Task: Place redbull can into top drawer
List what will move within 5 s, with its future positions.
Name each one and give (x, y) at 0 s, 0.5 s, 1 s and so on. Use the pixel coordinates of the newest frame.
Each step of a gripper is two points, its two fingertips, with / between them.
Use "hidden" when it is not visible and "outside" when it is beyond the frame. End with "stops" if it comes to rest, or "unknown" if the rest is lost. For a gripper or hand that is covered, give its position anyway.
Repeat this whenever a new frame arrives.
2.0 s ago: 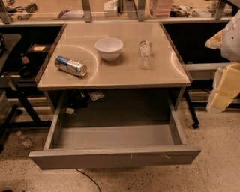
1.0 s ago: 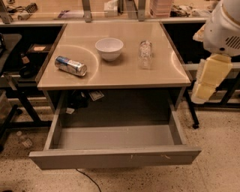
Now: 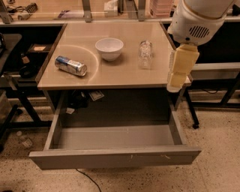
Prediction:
robot gripper with yellow fingers: (173, 90)/(171, 31) (158, 89)/(161, 32) (130, 82)/(137, 30) (121, 83)/(128, 32) (98, 80)/(108, 33) (91, 78)/(102, 32) (84, 76)/(97, 32) (71, 72)/(85, 30) (70, 73)/(84, 32) (65, 72)/(80, 37) (66, 72)/(82, 40)

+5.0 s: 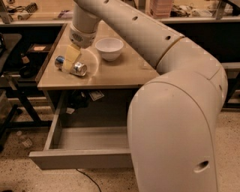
blue and silver Red Bull can: (71, 66) (71, 66) (71, 66) (71, 66) (71, 66) (70, 67) (69, 67) (73, 67) (79, 69) (84, 73) (87, 78)
robot gripper with yellow fingers: (66, 72)/(82, 40) (65, 73)/(81, 42) (61, 77)/(79, 48) (62, 78)/(80, 51) (67, 76)/(76, 59) (69, 74)/(73, 65) (69, 74)/(73, 65) (73, 74)/(77, 65) (78, 77)/(83, 67) (83, 81)/(87, 71) (87, 88)/(91, 77)

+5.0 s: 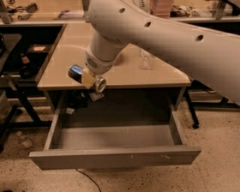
blue and silver Red Bull can: (87, 78) (88, 85) (91, 101) (97, 117) (98, 119) (99, 128) (101, 133) stops
robot gripper with yellow fingers: (87, 88)/(91, 77) (88, 95)/(93, 84) (90, 112)/(96, 100) (95, 127)/(101, 115) (96, 129)/(102, 117) (97, 138)/(103, 127) (99, 143)/(105, 132) (100, 142)/(106, 132) stops

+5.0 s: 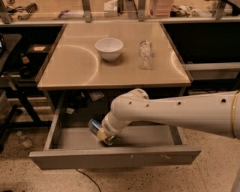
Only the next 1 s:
robot gripper with yellow fingers: (100, 141)/(106, 132) (97, 142)/(109, 130) (90, 145)/(116, 125)

